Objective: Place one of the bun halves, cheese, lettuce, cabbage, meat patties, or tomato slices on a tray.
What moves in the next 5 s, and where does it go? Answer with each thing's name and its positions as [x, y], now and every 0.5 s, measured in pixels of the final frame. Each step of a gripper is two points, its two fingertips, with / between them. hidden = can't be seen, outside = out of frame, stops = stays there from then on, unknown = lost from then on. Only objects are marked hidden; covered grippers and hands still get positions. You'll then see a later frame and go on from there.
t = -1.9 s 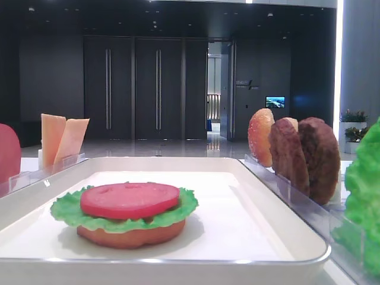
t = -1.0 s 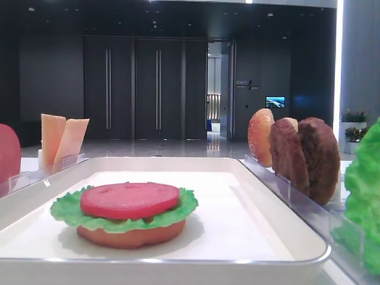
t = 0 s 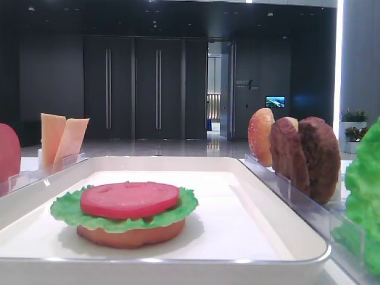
robot's right gripper: outside outside [368, 17]/outside [313, 34]/[358, 37] [279, 80]/[322, 81] [251, 98]/[291, 103] [249, 122]/[289, 125] [249, 138]/[289, 141] [259, 139]/[286, 139] [262, 140]/[284, 141] [278, 147]/[288, 147]

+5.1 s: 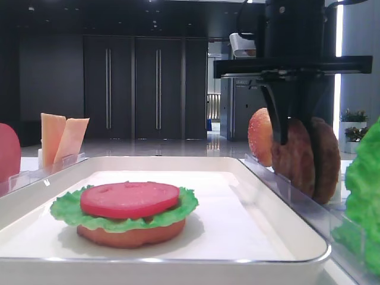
brown meat patty: [293, 159] [290, 137] [258, 92] [194, 88] [130, 84] [109, 98] [116, 124] [122, 143] [126, 148] [130, 153] [131, 154]
robot's right gripper: [279, 147]/[289, 147] [278, 125]/[288, 125] [249, 79]/[259, 81] [202, 39]/[212, 43] [129, 55]/[139, 65] [113, 90]/[121, 100] [136, 96]/[143, 105] [140, 122]/[147, 132] [141, 136]/[148, 146] stops

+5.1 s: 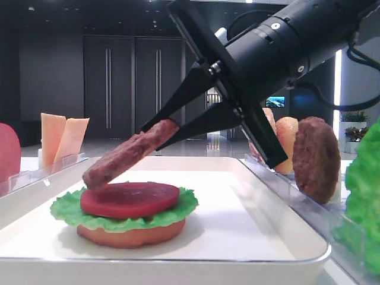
brown meat patty: [131, 154] [131, 160] [134, 164] [138, 169] [141, 176] [145, 183] stops
robot's right gripper: [142, 136]/[149, 146] [143, 138]/[150, 147] [143, 146]/[150, 155] [133, 131]/[163, 173] [147, 128]/[182, 168] [177, 114]/[217, 149] [222, 79]/[267, 102] [288, 67]/[338, 75] [359, 72]/outside outside outside

